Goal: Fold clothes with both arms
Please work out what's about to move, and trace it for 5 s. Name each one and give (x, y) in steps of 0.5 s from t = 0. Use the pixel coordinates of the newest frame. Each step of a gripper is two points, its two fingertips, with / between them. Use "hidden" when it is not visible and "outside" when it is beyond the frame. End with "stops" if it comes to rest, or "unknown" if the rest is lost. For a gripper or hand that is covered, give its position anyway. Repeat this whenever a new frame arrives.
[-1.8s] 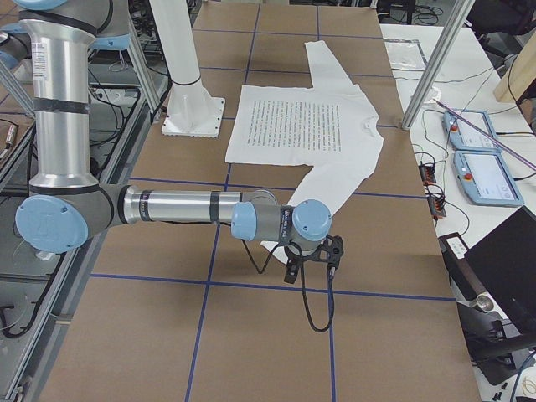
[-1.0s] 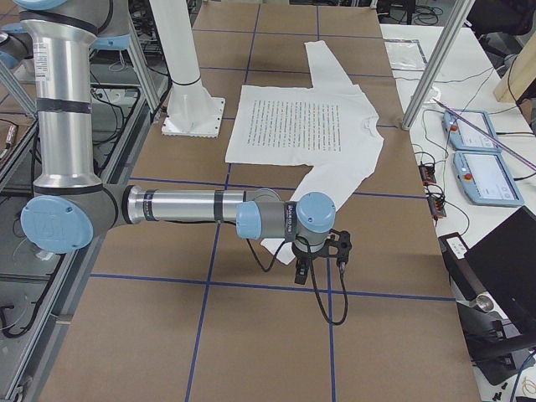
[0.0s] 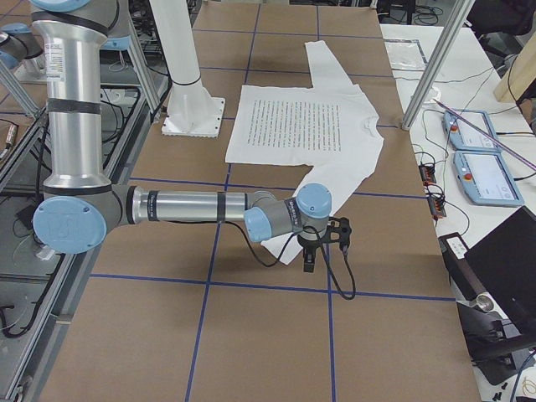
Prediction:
white long-sleeve printed shirt: (312, 137) (312, 137) (312, 137) (312, 137) (312, 136) (312, 136) (312, 134) (312, 132) (312, 130) (311, 128) (310, 125)
robot's right gripper: (309, 240)/(308, 267) (300, 230)/(300, 254) (290, 234)/(290, 257) (287, 245)/(286, 268) (288, 250)/(288, 263) (289, 247)/(289, 254) (291, 243)/(291, 244) (299, 218)/(299, 218) (329, 157)/(329, 157) (353, 95)/(353, 96) (337, 69)/(337, 69)

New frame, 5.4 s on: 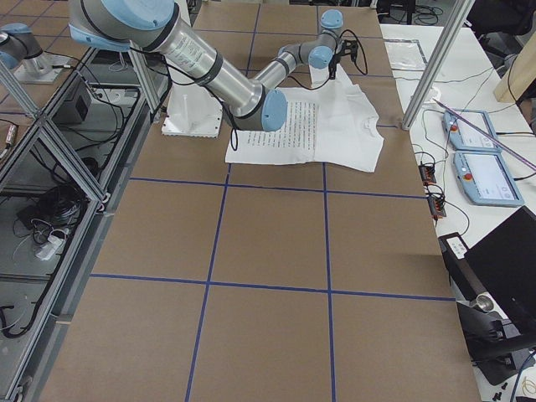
robot's left gripper: outside/(310, 6) outside/(310, 6) outside/(313, 6) (316, 15)/(315, 21) (314, 29)/(314, 37) (317, 33)/(316, 42) (317, 35)/(316, 44) stops
robot's right gripper: (333, 81)/(333, 81) (338, 74)/(338, 79) (338, 58)/(339, 73) (341, 70)/(341, 84) (343, 127)/(347, 143) (340, 152)/(345, 170) (333, 154)/(339, 172) stops

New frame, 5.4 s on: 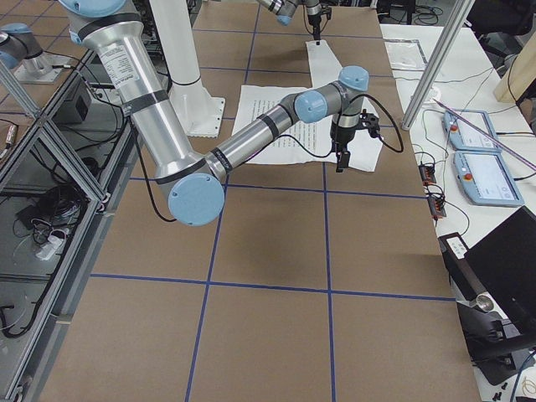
robot's left gripper: (318, 41)/(317, 46) (318, 43)/(318, 45) (319, 45)/(319, 46) (327, 57)/(327, 57) (334, 73)/(335, 73) (333, 81)/(333, 81) (320, 91)/(321, 90) (322, 111)/(322, 111) (309, 135)/(309, 135) (302, 134)/(307, 136) (300, 125)/(303, 128)
robot's right gripper: (334, 153)/(339, 171) (333, 154)/(338, 173) (332, 158)/(337, 176) (326, 170)/(329, 188) (319, 180)/(323, 199) (318, 181)/(322, 201) (318, 181)/(322, 201) (319, 181)/(322, 201) (318, 180)/(322, 200) (318, 177)/(322, 197) (309, 159)/(309, 178)

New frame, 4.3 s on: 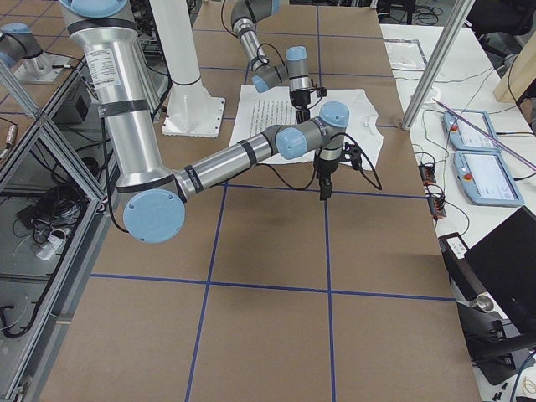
robot's left gripper: (303, 136)/(306, 137) (302, 132)/(306, 134) (292, 107)/(294, 110) (281, 75)/(279, 81) (276, 65)/(274, 71) stops
robot's right gripper: (319, 179)/(322, 199) (315, 169)/(318, 189) (293, 148)/(292, 166) (262, 134)/(259, 150) (241, 138)/(237, 153) (237, 144)/(233, 159) (236, 150)/(232, 164) (235, 153)/(232, 165) (233, 155)/(231, 164) (231, 159)/(231, 161) (231, 155)/(231, 155)

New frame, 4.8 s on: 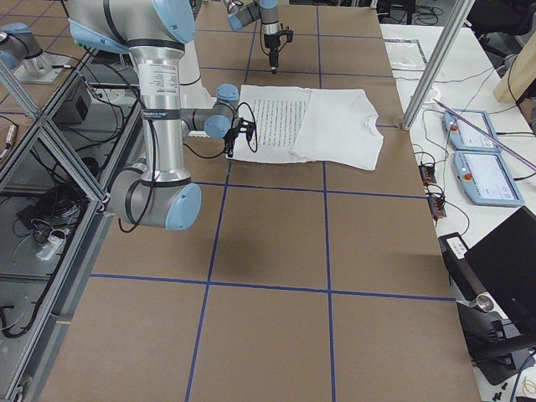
robot's left gripper: (276, 68)/(274, 74) (275, 68)/(274, 74) (261, 71)/(262, 78) (245, 78)/(245, 87) (246, 79)/(247, 88) (249, 80)/(249, 88) (248, 81)/(248, 90) stops
robot's right gripper: (231, 157)/(231, 157) (234, 152)/(233, 152) (236, 148)/(236, 148) (237, 148)/(237, 148) (239, 147)/(239, 148) stops

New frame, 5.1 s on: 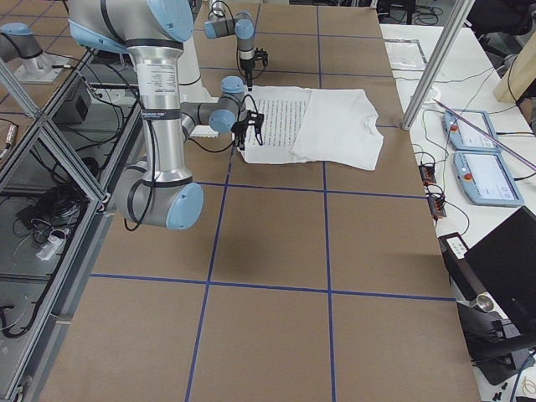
white long-sleeve printed shirt: (308, 126) (308, 126) (308, 126) (308, 126) (308, 126) (308, 126) (308, 125) (307, 124) (308, 123) (305, 121) (296, 119)
robot's left gripper: (249, 85)/(250, 91) (248, 84)/(249, 91) (248, 84)/(248, 90) (248, 85)/(248, 91) (247, 87)/(247, 89) (246, 87)/(246, 88) (245, 82)/(245, 82) (245, 78)/(245, 78) (250, 74)/(250, 74) (249, 68)/(249, 68) (236, 62)/(236, 62)
robot's right gripper: (243, 149)/(242, 149) (243, 149)/(243, 149) (243, 150)/(243, 150) (243, 150)/(243, 150) (244, 150)/(244, 150) (244, 149)/(244, 150) (245, 145)/(245, 145) (248, 149)/(248, 149) (253, 150)/(253, 150) (248, 139)/(248, 139) (229, 121)/(229, 122)

